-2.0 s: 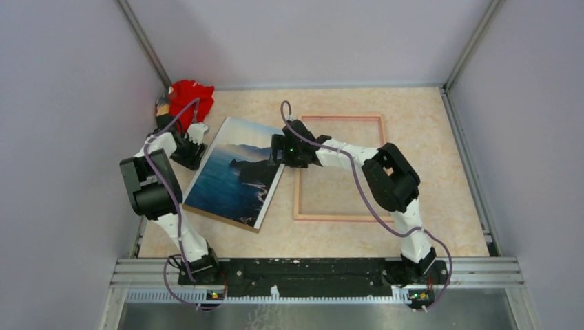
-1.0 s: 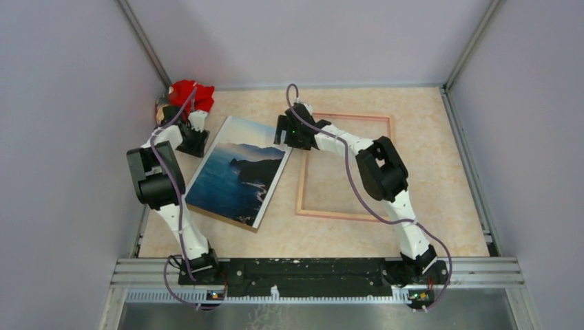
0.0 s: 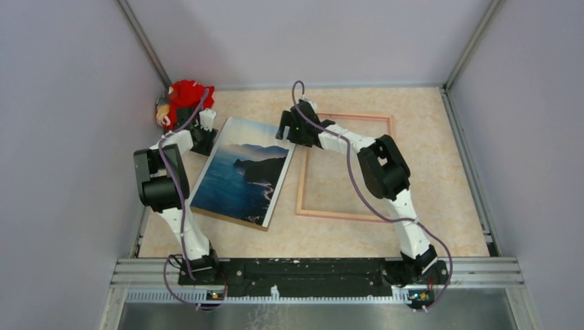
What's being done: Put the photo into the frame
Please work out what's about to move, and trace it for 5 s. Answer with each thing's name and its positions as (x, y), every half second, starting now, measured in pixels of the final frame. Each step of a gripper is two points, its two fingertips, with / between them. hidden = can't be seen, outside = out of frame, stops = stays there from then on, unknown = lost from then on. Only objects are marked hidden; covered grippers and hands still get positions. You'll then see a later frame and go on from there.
robot's right gripper: (277, 137)/(297, 142) (275, 136)/(294, 142) (275, 136)/(294, 142) (275, 137)/(294, 143) (275, 137)/(294, 143) (268, 143)/(289, 145) (266, 148)/(287, 147) (276, 146)/(297, 147) stops

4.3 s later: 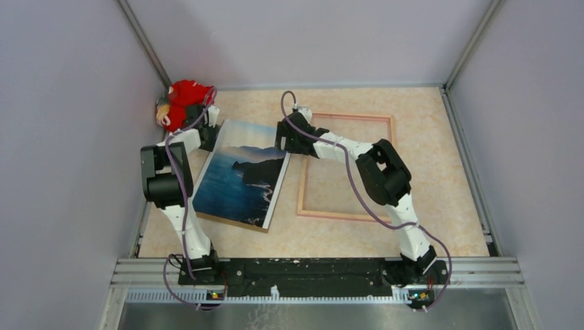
robot's right gripper: (278, 146)/(299, 149) (276, 146)/(297, 150) (274, 150)/(294, 158) (271, 155)/(291, 164) (268, 159)/(290, 166) (260, 159)/(283, 162) (271, 157)/(295, 160) (275, 153)/(298, 157) (272, 151)/(294, 155) (270, 154)/(293, 154) (269, 156)/(292, 154)

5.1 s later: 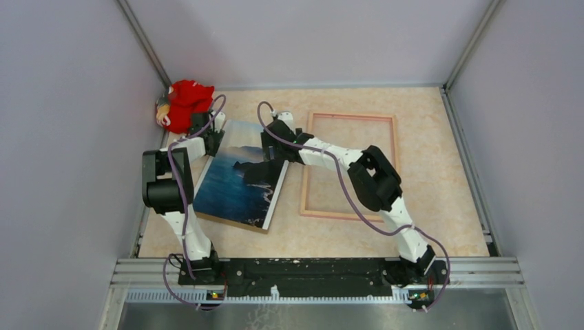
robot's left gripper: (197, 145)/(211, 150) (196, 145)/(211, 150) (198, 145)/(213, 151) (197, 148)/(212, 153) (197, 133)/(212, 136) (209, 134)/(223, 137) (209, 134)/(223, 136) (194, 170)/(207, 179) (193, 198)/(206, 208) (193, 199)/(208, 211) (193, 205)/(208, 219)
robot's right gripper: (268, 155)/(291, 152) (258, 160)/(280, 151) (253, 162)/(275, 152) (269, 165)/(292, 159) (245, 156)/(259, 149) (254, 164)/(265, 159) (259, 167)/(270, 162) (254, 171)/(269, 163) (243, 212)/(256, 192) (247, 214)/(259, 194) (247, 219)/(258, 196)

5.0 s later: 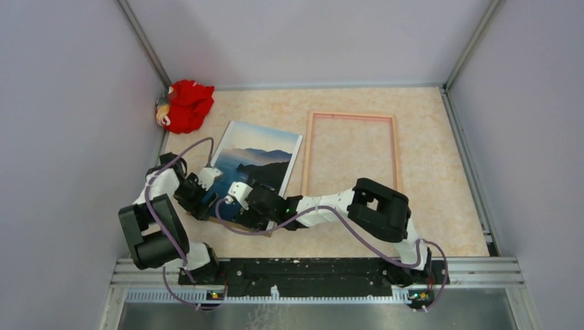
coastal landscape photo: (248, 175) (248, 175) (248, 175) (248, 174) (249, 171) (251, 162) stops
robot's left gripper: (193, 205)/(208, 219) (189, 204)/(206, 217) (188, 204)/(206, 217) (188, 204)/(206, 217) (188, 204)/(205, 217) (188, 203)/(206, 217) (183, 154)/(202, 163) (191, 155)/(209, 162) (190, 151)/(209, 156) stops
robot's right gripper: (247, 219)/(258, 196) (249, 221)/(259, 198) (248, 227)/(258, 203) (250, 226)/(260, 202) (248, 220)/(259, 197) (252, 209)/(264, 188) (257, 143)/(278, 130) (274, 129)/(295, 127) (278, 131)/(299, 131) (282, 131)/(303, 132) (285, 127)/(306, 129)

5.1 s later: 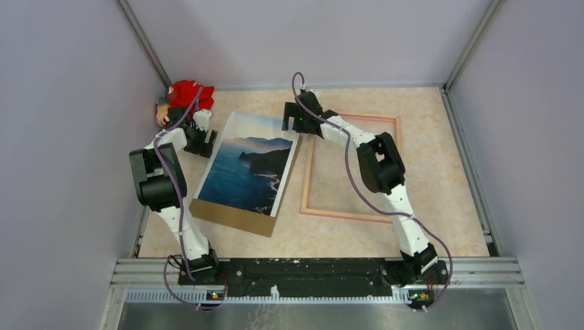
coastal landscape photo: (249, 162) (250, 162) (249, 165) (248, 164) (247, 163) (256, 155) (320, 126) (410, 131) (388, 164) (366, 175) (365, 177)
robot's right gripper: (284, 127)/(306, 130) (283, 123)/(303, 129) (283, 123)/(297, 133) (283, 128)/(294, 135) (283, 132)/(283, 132) (282, 126)/(282, 126) (344, 87)/(345, 87) (425, 89)/(426, 89) (346, 138)/(346, 138) (325, 139)/(325, 139) (332, 143)/(332, 143)

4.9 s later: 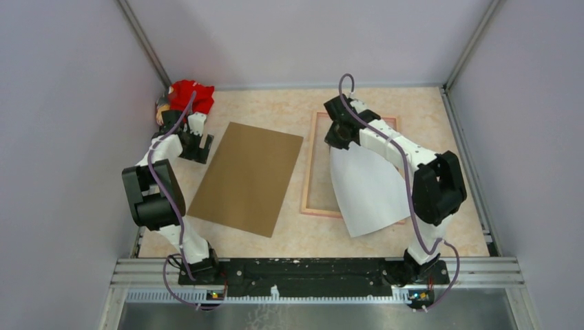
coastal landscape photo: (367, 178) (353, 171) (354, 171) (354, 167) stops
robot's right gripper: (332, 143)/(332, 143) (333, 126)/(333, 126) (343, 124)/(343, 124) (342, 120)/(342, 120) (339, 118)/(339, 118) (346, 123)/(346, 123) (344, 122)/(347, 123) (328, 118)/(348, 126) (311, 129)/(331, 135) (269, 173)/(290, 177) (272, 178)/(293, 183)

